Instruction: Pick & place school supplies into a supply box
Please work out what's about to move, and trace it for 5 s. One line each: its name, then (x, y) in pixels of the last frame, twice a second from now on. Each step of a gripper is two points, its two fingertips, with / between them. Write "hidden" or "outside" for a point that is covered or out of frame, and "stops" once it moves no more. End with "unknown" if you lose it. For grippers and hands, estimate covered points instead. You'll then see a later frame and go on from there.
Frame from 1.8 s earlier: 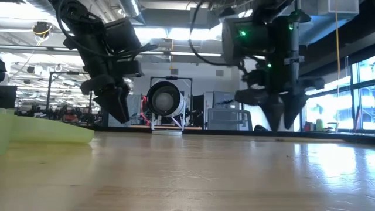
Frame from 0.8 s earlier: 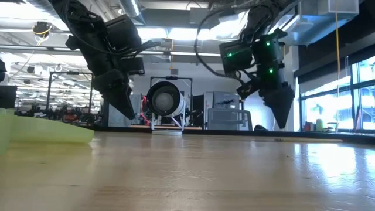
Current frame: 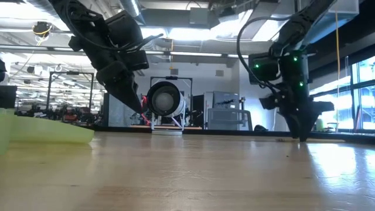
yellow pencil: (311, 140) (313, 140) (309, 140) (291, 141) (277, 142) (279, 142) (286, 143) (291, 144) (289, 143) stops
robot's left gripper: (142, 113)/(140, 112) (144, 111)/(143, 110) (144, 111)/(142, 110) (144, 111)/(143, 110) (145, 110)/(144, 109) (170, 97)/(168, 95) (186, 110)/(184, 108) (204, 85)/(203, 83) (224, 49)/(222, 45) (226, 51)/(227, 47) (227, 50)/(229, 47)
robot's right gripper: (303, 142)/(296, 139) (305, 145)/(300, 144) (293, 145)/(292, 145) (257, 138)/(256, 138) (251, 134)/(251, 134) (264, 142)/(263, 141) (254, 84)/(253, 85) (270, 66)/(268, 67) (282, 78)/(278, 81) (282, 84)/(270, 89) (289, 101)/(274, 105)

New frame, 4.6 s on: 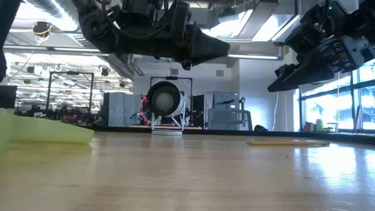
yellow pencil: (288, 143) (288, 143) (288, 143) (288, 143) (288, 143) (288, 143) (288, 143) (285, 143) (283, 143) (274, 144) (265, 144)
robot's left gripper: (227, 51)/(228, 47) (228, 50)/(229, 47) (227, 53)/(229, 49) (257, 96)/(262, 95) (259, 107)/(267, 106) (254, 133)/(261, 134) (250, 152)/(256, 154) (247, 159)/(248, 159) (247, 162)/(247, 162) (235, 159)/(235, 159) (227, 154)/(227, 154)
robot's right gripper: (281, 85)/(268, 90) (288, 107)/(275, 109) (292, 117)/(281, 117) (296, 124)/(285, 123) (298, 127)/(288, 126) (298, 126)/(288, 126) (298, 127)/(287, 126) (298, 128)/(288, 126) (299, 129)/(289, 128) (297, 127)/(288, 126) (296, 119)/(285, 120)

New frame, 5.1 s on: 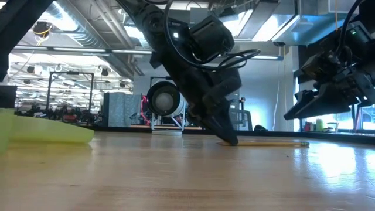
yellow pencil: (263, 144) (260, 144) (248, 144) (244, 144) (243, 144) (239, 144) (237, 145) (235, 145) stops
robot's left gripper: (224, 155)/(224, 155) (218, 158)/(218, 158) (206, 154)/(206, 154) (201, 155)/(201, 155) (201, 155)/(201, 155) (195, 157)/(195, 157) (193, 157)/(193, 157) (193, 157)/(193, 157) (192, 145)/(193, 144) (195, 133)/(198, 131) (196, 120)/(199, 117)
robot's right gripper: (295, 117)/(284, 118) (295, 116)/(283, 117) (293, 113)/(282, 115) (280, 72)/(269, 79) (274, 83)/(259, 87) (270, 119)/(255, 119) (274, 144)/(259, 142) (272, 160)/(261, 157) (268, 160)/(265, 159) (268, 159)/(266, 158) (268, 156)/(267, 156)

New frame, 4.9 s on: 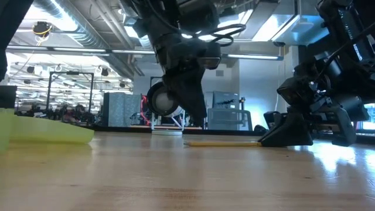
yellow pencil: (234, 144) (234, 144) (236, 144) (217, 87) (197, 30) (158, 15) (162, 1) hidden hidden hidden hidden
robot's left gripper: (199, 120)/(201, 116) (196, 110)/(199, 106) (185, 102)/(187, 99) (171, 86)/(172, 81) (156, 51)/(155, 44) (155, 34)/(151, 23) (150, 1)/outside outside outside (146, 3)/(146, 3) (125, 39)/(125, 39)
robot's right gripper: (268, 156)/(267, 156) (267, 153)/(265, 153) (266, 149)/(264, 149) (249, 116)/(248, 117) (215, 45)/(215, 46) (174, 27)/(174, 28) (170, 6)/(170, 7) (165, 3)/(165, 4) (164, 3)/(164, 5) (174, 10)/(174, 16) (211, 38)/(209, 48)

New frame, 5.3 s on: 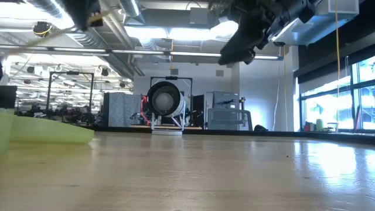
yellow pencil: (59, 33) (10, 22) (2, 41) hidden hidden hidden hidden hidden hidden hidden hidden
translucent green box lid: (47, 130) (47, 130) (47, 130) (47, 130) (47, 130) (47, 130) (47, 130) (47, 131) (41, 132) (37, 132) (36, 131)
robot's left gripper: (84, 30)/(84, 30) outside outside outside outside outside outside outside outside outside outside
robot's right gripper: (220, 55)/(218, 64) (235, 89)/(235, 94) (253, 104)/(251, 111) (260, 96)/(254, 105) (263, 96)/(257, 104) (264, 96)/(257, 105) (264, 97)/(258, 105) (265, 98)/(259, 107) (266, 98)/(259, 107) (268, 102)/(261, 109) (268, 102)/(261, 109)

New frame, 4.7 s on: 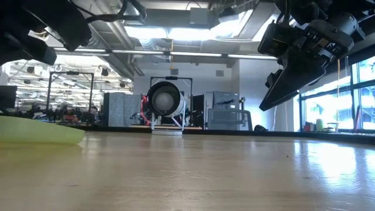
yellow pencil: hidden hidden hidden hidden hidden hidden hidden (78, 140) (88, 142) (98, 143) (98, 143)
translucent green supply box: hidden hidden hidden hidden hidden hidden (32, 135) (93, 133) (101, 135) (110, 137) (110, 137)
translucent green box lid: (36, 131) (36, 131) (36, 131) (36, 131) (32, 132) (34, 132) (54, 131) hidden hidden hidden hidden
robot's left gripper: outside outside outside outside outside outside outside (143, 119)/(142, 119) (155, 129)/(154, 129) stops
robot's right gripper: (268, 102)/(261, 109) (268, 102)/(261, 109) (269, 102)/(261, 109) (268, 102)/(261, 109) (269, 102)/(261, 109) (269, 102)/(261, 109) (268, 101)/(260, 109) (261, 102)/(254, 106) stops

